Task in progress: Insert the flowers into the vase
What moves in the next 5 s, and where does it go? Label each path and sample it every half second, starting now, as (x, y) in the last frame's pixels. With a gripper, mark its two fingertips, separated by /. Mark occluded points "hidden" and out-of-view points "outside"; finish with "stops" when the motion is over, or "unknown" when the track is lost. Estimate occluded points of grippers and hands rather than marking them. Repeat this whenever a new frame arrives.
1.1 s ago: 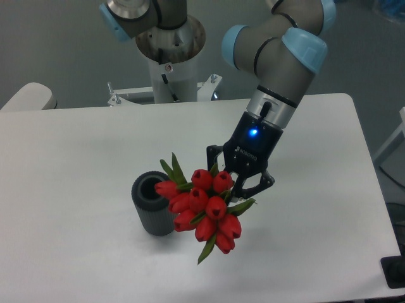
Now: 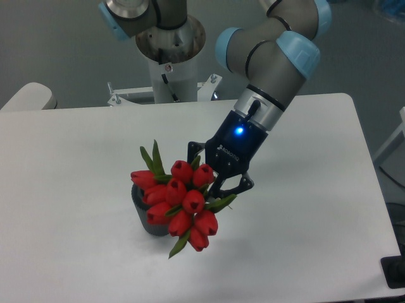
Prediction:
red tulip bouquet: (180, 199) (167, 172) (141, 144) (127, 143) (117, 149) (116, 158) (117, 168) (120, 173) (122, 174) (142, 173) (143, 181)
gripper: (198, 210)/(187, 202) (180, 194)/(168, 185) (154, 169)/(143, 159) (129, 169)/(119, 158) (130, 175)/(120, 165) (130, 182)/(121, 172) (132, 190)/(125, 180) (135, 194)/(127, 184) (138, 194)/(130, 184) (144, 197)/(130, 179) (150, 200)/(129, 174)

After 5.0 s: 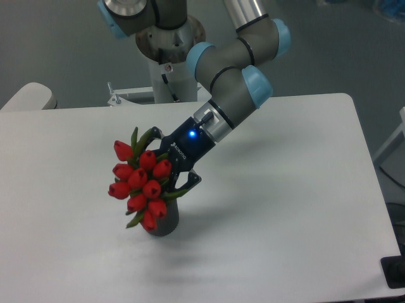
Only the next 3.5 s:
red tulip bouquet: (143, 181) (151, 184) (155, 184) (158, 186) stops
gripper: (150, 200)/(129, 174) (161, 201)/(135, 169) (164, 201)/(138, 170) (176, 200)/(149, 170) (202, 194)/(172, 167) (264, 179)/(228, 160) (326, 172)/(284, 159) (360, 163)/(322, 146)

